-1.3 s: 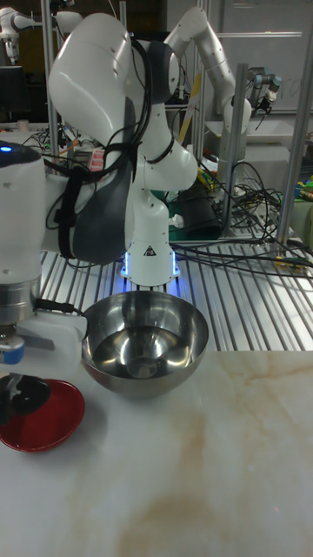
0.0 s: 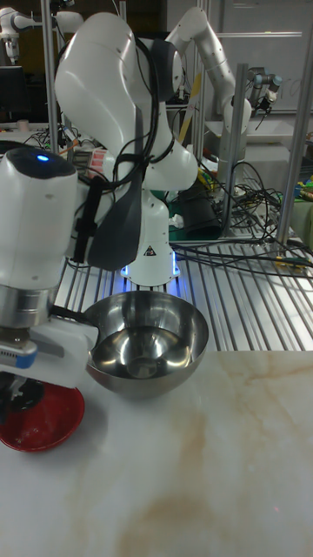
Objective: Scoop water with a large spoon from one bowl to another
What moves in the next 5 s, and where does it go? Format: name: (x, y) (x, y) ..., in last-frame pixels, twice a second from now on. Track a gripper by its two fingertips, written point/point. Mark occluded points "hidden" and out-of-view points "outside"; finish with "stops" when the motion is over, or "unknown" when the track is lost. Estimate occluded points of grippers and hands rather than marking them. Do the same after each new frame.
large black spoon with red-tipped handle: (7, 397) (6, 395) (6, 393) (5, 391) (5, 390) (5, 388) (5, 386) stops
robot gripper: (0, 406)/(1, 422) (0, 404)/(1, 421) (0, 401)/(1, 419) (0, 400)/(1, 418) (0, 397)/(1, 416) (0, 394)/(1, 414) (0, 392)/(1, 413) (0, 392)/(0, 412) stops

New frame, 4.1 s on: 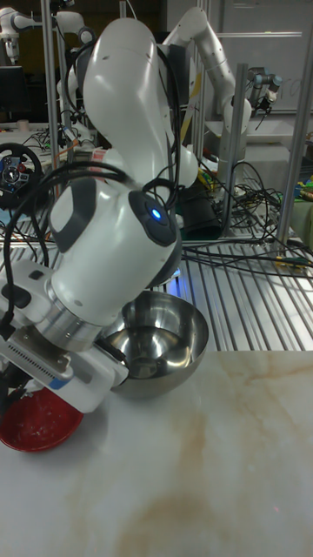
large black spoon with red-tipped handle: (5, 385) (5, 384) (5, 384) (5, 386) (6, 392) (7, 397) (11, 399) (18, 397) (38, 383) (58, 369) (77, 358)
robot gripper: (0, 390)/(0, 411) (0, 390)/(0, 411) (0, 389)/(0, 410) (0, 391)/(1, 411) (0, 395)/(5, 414) (0, 398)/(8, 417) (1, 399)/(16, 416) (5, 397)/(24, 412) (22, 385)/(42, 399) (39, 373)/(59, 386) (56, 363)/(75, 376)

